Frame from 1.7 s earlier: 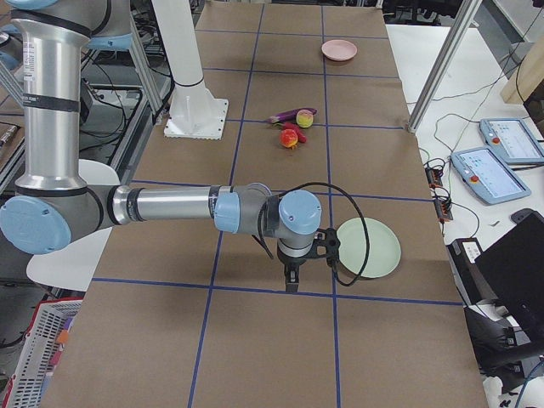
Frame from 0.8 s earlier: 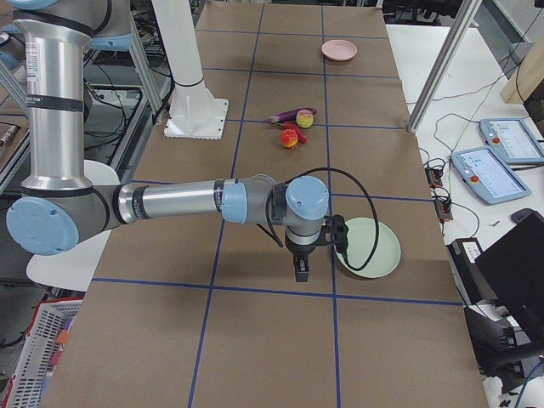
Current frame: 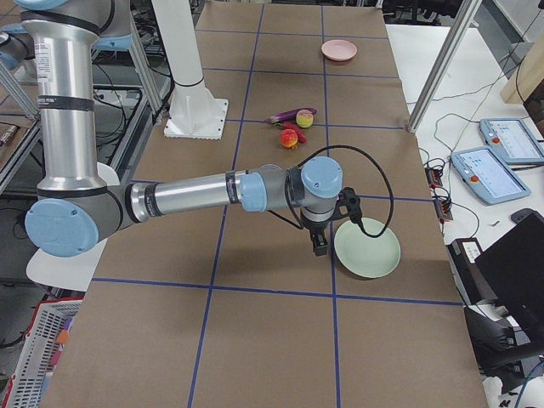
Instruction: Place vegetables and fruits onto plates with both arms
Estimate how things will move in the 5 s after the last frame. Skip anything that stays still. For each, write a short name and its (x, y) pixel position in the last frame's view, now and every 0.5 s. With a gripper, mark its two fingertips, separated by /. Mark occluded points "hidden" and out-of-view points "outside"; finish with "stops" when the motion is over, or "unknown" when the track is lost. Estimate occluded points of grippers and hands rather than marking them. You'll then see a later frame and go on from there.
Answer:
purple eggplant: (292, 115) (292, 115) (292, 115) (292, 115) (292, 115) (292, 115) (292, 115) (293, 114) (294, 112) (302, 99) (314, 80)
robot's left gripper: outside/(317, 4) (324, 23)/(323, 29) (315, 52)/(319, 58) (297, 77)/(300, 84) (279, 95)/(281, 105) (278, 108)/(279, 119) (277, 112)/(279, 123) (277, 114)/(278, 124) (278, 117)/(279, 122) (282, 102)/(284, 107) (295, 82)/(296, 87)
robot's right gripper: (309, 221)/(317, 249) (311, 216)/(319, 244) (314, 212)/(319, 240) (315, 209)/(320, 237) (318, 204)/(322, 232) (320, 201)/(324, 228) (321, 200)/(325, 228) (321, 199)/(325, 226) (322, 197)/(326, 225) (327, 189)/(329, 216) (330, 155)/(332, 178)

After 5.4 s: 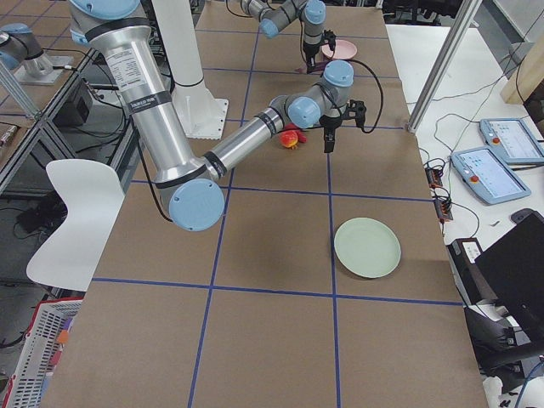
purple eggplant: (323, 66) (339, 52) (354, 40) (354, 39) (352, 39) (348, 38) (344, 40) stops
robot's left gripper: (307, 68)/(308, 73) (325, 47)/(325, 53) (341, 38)/(340, 43) (343, 36)/(342, 41) (337, 34)/(335, 39) (333, 34)/(332, 39) (330, 36)/(329, 41) (331, 31)/(329, 44) stops
robot's right gripper: (326, 132)/(327, 152) (315, 123)/(315, 140) (311, 122)/(310, 138) (310, 119)/(309, 134) (310, 119)/(309, 134) (310, 119)/(309, 134) (309, 119)/(308, 134) (301, 122)/(301, 137) (294, 126)/(293, 140) (291, 131)/(290, 144) (290, 131)/(289, 145)

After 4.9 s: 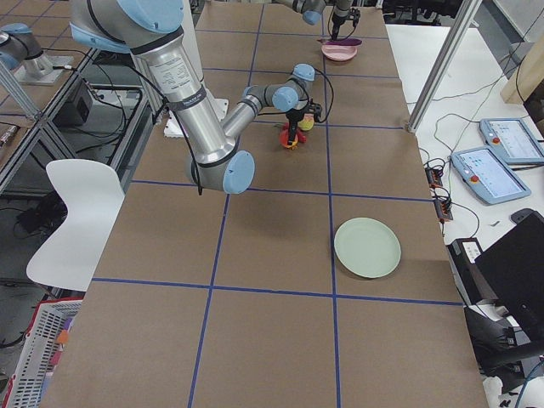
red pomegranate: (289, 139) (288, 137) (290, 131) (304, 124) (324, 136) (344, 157) (360, 177) (365, 194) (369, 211) (371, 224) (368, 229)
robot's left gripper: (333, 29)/(331, 42) (333, 29)/(331, 42) (334, 29)/(332, 42) (331, 33)/(329, 44) (316, 50)/(313, 61) (300, 73)/(296, 83) (302, 98)/(297, 108) (299, 118)/(293, 129) (300, 125)/(293, 136) (301, 125)/(294, 137) (304, 128)/(297, 140)
robot's right gripper: (290, 131)/(289, 145) (288, 131)/(288, 144) (289, 125)/(289, 137) (303, 115)/(302, 128) (324, 124)/(324, 138) (344, 146)/(346, 161) (361, 168)/(364, 184) (373, 186)/(376, 205) (373, 201)/(376, 220) (369, 216)/(371, 235) (365, 221)/(367, 239)

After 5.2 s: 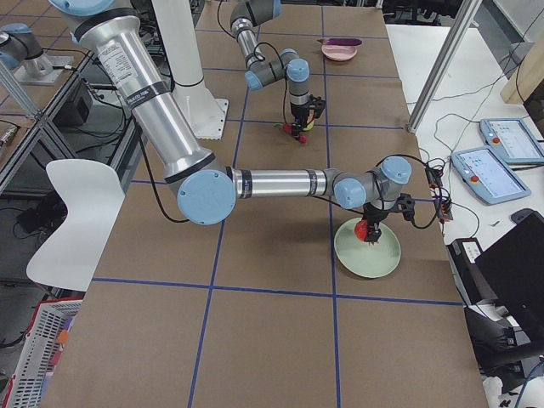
red chili pepper: (293, 132) (293, 132) (292, 132) (287, 131) (284, 130) (282, 130) (287, 121) (304, 100) (337, 65) (346, 50) (355, 36)
robot's left gripper: (304, 129)/(297, 140) (304, 129)/(297, 141) (300, 132)/(294, 143) (296, 135)/(291, 144) (295, 137)/(291, 144) (294, 139)/(292, 142) (299, 131)/(297, 134) (319, 110)/(317, 113) (352, 74)/(351, 77) (369, 49)/(368, 53) (368, 41)/(367, 45)
robot's right gripper: (364, 222)/(367, 240) (365, 218)/(368, 240) (367, 216)/(369, 238) (368, 215)/(370, 237) (369, 215)/(371, 238) (369, 215)/(371, 238) (370, 205)/(371, 228) (364, 183)/(363, 205) (351, 155)/(349, 175) (337, 128)/(335, 144) (325, 115)/(323, 130)

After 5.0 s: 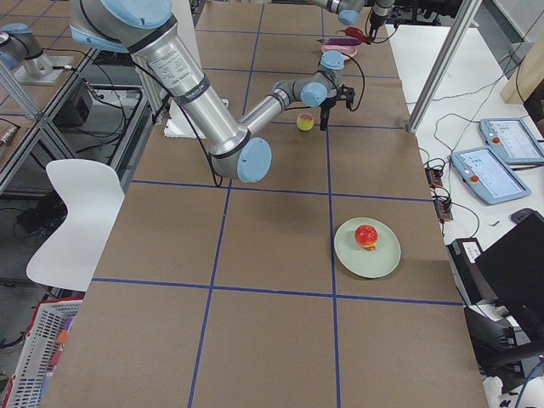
red chili pepper: (355, 35) (350, 38) (345, 42) (341, 45) (341, 47) stops
yellow-pink peach: (305, 122) (305, 122) (305, 122) (305, 122) (306, 122) (306, 122) (313, 121) (324, 119) (334, 117) (361, 143) (381, 171)
robot's left gripper: (368, 42)/(367, 45) (360, 43)/(359, 46) (354, 46)/(354, 49) (354, 45)/(352, 52) (356, 40)/(353, 53) (357, 39)/(354, 51) (358, 38)/(355, 51) (360, 37)/(357, 50) (358, 34)/(354, 46) (353, 33)/(349, 43) (353, 32)/(348, 42)
robot's right gripper: (324, 114)/(323, 130) (317, 106)/(315, 121) (313, 104)/(311, 119) (308, 108)/(307, 123) (308, 112)/(306, 126) (305, 114)/(304, 127) (306, 114)/(304, 126) (312, 102)/(311, 115) (330, 106)/(330, 120) (361, 134)/(365, 150) (379, 163)/(389, 182)

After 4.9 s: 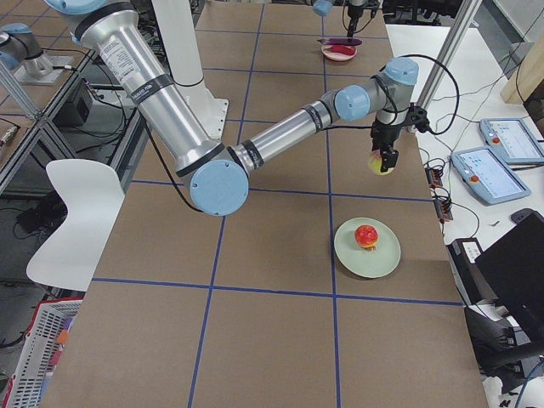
yellow-pink peach: (381, 162) (381, 192) (381, 221) (380, 244) (375, 250) (373, 254) (373, 257) (372, 259) stops
robot's left gripper: (352, 32)/(348, 43) (352, 31)/(347, 41) (351, 30)/(347, 41) (352, 30)/(347, 40) (351, 30)/(347, 41) (352, 30)/(347, 41) (352, 28)/(348, 39) (351, 12)/(345, 23) outside/(331, 5) outside/(318, 2) outside
robot's right gripper: (375, 153)/(383, 170) (385, 192)/(397, 212) (384, 224)/(396, 245) (374, 232)/(384, 253) (369, 241)/(379, 262) (366, 241)/(376, 263) (376, 219)/(387, 243) (365, 201)/(375, 226) (346, 211)/(354, 237) (331, 226)/(336, 253) (322, 228)/(325, 257)

